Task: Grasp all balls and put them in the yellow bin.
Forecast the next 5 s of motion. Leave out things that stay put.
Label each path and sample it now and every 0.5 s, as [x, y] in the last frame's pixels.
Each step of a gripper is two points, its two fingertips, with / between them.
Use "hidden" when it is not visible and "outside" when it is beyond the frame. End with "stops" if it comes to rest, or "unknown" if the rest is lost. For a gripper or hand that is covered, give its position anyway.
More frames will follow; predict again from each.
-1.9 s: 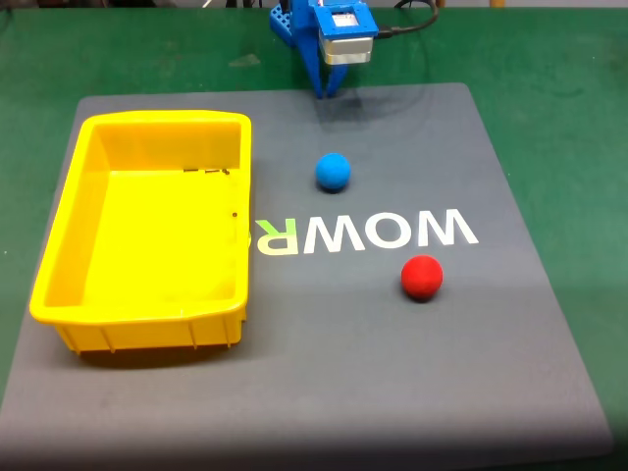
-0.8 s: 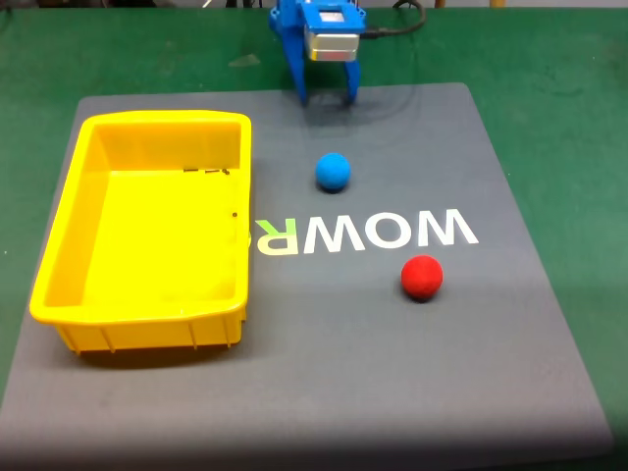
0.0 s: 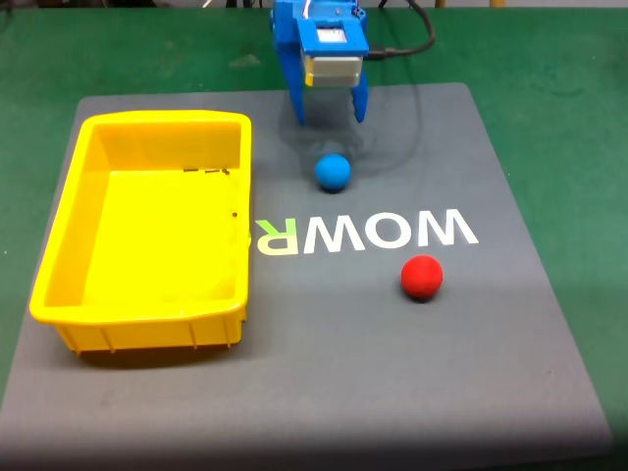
blue ball: [333, 171] [333, 171] [333, 171] [331, 171] [326, 168] [299, 143] [157, 139] [149, 194] [140, 248] [131, 250] [128, 250]
blue robot gripper: [301, 125]/[360, 122] [308, 155]/[366, 152] [307, 182]/[363, 177] [308, 187]/[357, 182] [309, 183]/[342, 181] [280, 163]/[319, 165] [140, 147]/[184, 157] [143, 154]/[207, 167] [145, 162]/[230, 177] [309, 202]/[386, 198] [377, 242]/[447, 228]

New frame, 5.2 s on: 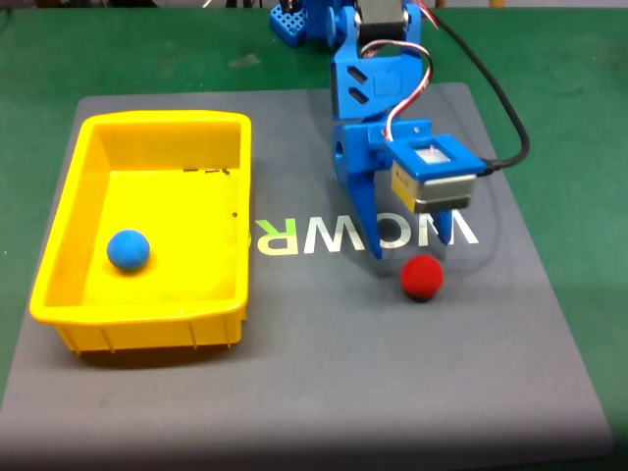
red ball: [422, 277] [422, 277] [422, 277] [419, 275] [413, 264] [307, 223] [175, 176] [142, 176] [174, 207] [207, 239] [220, 251]
blue robot gripper: [379, 258]/[446, 243] [387, 293]/[451, 275] [397, 305]/[462, 286] [407, 307]/[443, 298] [404, 298]/[434, 291] [291, 254]/[323, 254] [151, 203]/[186, 211] [140, 158]/[173, 167] [216, 117]/[243, 122] [291, 76]/[313, 78] [325, 73]/[340, 73]

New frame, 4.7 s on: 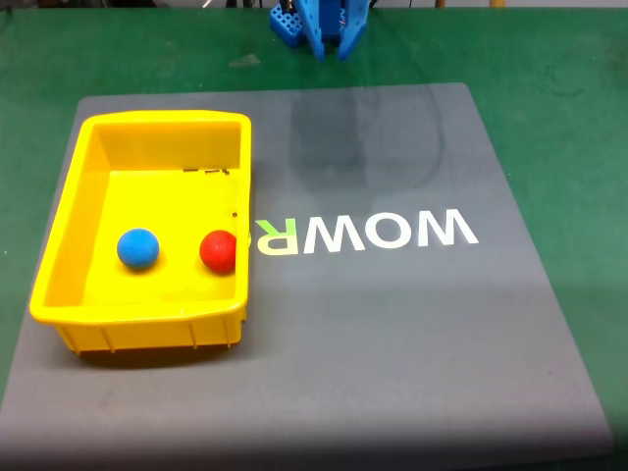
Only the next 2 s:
blue robot gripper: [321, 60]/[341, 60] [328, 82]/[340, 81] [316, 104]/[324, 102] [311, 100]/[320, 98] [310, 96]/[319, 95]

